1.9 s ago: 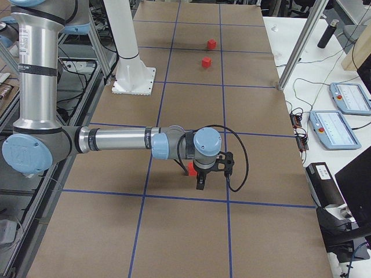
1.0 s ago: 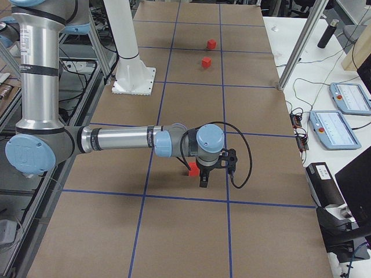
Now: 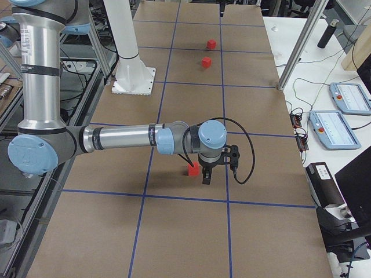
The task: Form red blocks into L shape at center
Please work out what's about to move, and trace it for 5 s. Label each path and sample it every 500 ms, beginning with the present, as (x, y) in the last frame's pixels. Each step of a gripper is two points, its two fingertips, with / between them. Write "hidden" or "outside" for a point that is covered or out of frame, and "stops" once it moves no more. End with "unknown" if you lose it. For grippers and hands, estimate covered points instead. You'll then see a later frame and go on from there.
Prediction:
red block: (206, 62) (206, 62) (206, 62) (206, 62) (206, 62) (206, 62) (210, 65) (213, 68) (216, 72) (216, 76) (214, 80)
robot's left gripper: (221, 11)/(221, 17) (219, 35)/(217, 40) (214, 50)/(210, 56) (212, 53)/(208, 60) (207, 57)/(203, 63) (208, 60)/(204, 66) (206, 62)/(205, 65) (210, 65)/(211, 69) (218, 72)/(218, 76) (216, 77)/(216, 81) (214, 78)/(214, 83)

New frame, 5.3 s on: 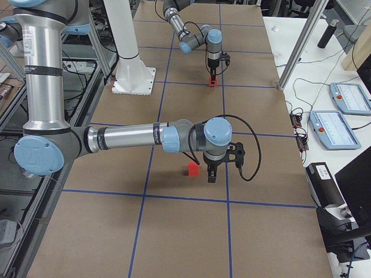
red block: (194, 169) (194, 169) (194, 169) (194, 169) (194, 169) (194, 169) (194, 169) (194, 169) (194, 169) (197, 163) (202, 155)
robot's left gripper: (212, 79)/(213, 84) (213, 80)/(213, 84) (214, 79)/(214, 84) (218, 75)/(219, 82) (231, 57)/(233, 63) (234, 41)/(236, 47) (233, 37)/(234, 43) stops
robot's right gripper: (212, 157)/(211, 178) (212, 157)/(211, 178) (212, 158)/(211, 178) (216, 154)/(216, 174) (221, 149)/(223, 168) (213, 146)/(216, 163) (201, 148)/(204, 164) (195, 154)/(197, 170) (192, 159)/(195, 174) (191, 164)/(194, 178) (195, 160)/(197, 169)

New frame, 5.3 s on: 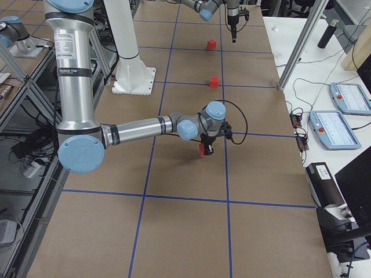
red block: (205, 149) (203, 118) (200, 87) (200, 74) (202, 74) (203, 76) (204, 78) (205, 80) stops
robot's left gripper: (233, 36)/(233, 43) (233, 26)/(232, 33) (232, 20)/(230, 26) stops
robot's right gripper: (204, 144)/(206, 152) (217, 98)/(219, 106) (203, 73)/(204, 79) (196, 71)/(196, 76) (200, 71)/(200, 76) (205, 72)/(204, 77) (205, 77)/(204, 82) stops

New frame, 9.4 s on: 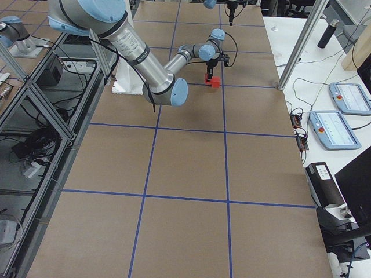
robot's left gripper: (232, 19)/(230, 26) (232, 19)/(230, 26) (232, 19)/(230, 26) (232, 19)/(230, 26) (232, 19)/(230, 26) (232, 19)/(230, 26) (232, 19)/(230, 26) (232, 19)/(230, 26) (232, 19)/(231, 26) (228, 21)/(229, 28) (215, 34)/(218, 40)
robot's right gripper: (208, 76)/(208, 81) (208, 77)/(208, 82) (207, 78)/(208, 83) (208, 78)/(208, 83) (208, 78)/(208, 83) (208, 78)/(208, 83) (208, 78)/(208, 83) (209, 74)/(210, 81) (214, 64)/(214, 73) (220, 68)/(220, 78) (223, 77)/(224, 88)

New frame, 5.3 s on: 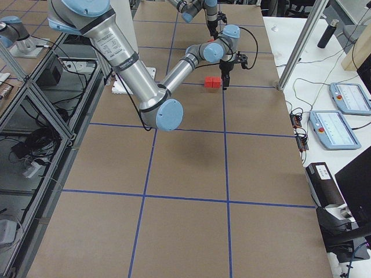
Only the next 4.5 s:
red block: (212, 45) (212, 45) (212, 45) (212, 45) (212, 45) (212, 45) (212, 45) (212, 45) (218, 41) (222, 38)
robot's left gripper: (212, 36)/(215, 43) (211, 38)/(215, 44) (210, 39)/(214, 45) (210, 41)/(214, 47) (210, 41)/(214, 47) (210, 42)/(213, 46) (210, 42)/(213, 46) (211, 42)/(214, 46) (217, 38)/(220, 41) (221, 37)/(226, 40)

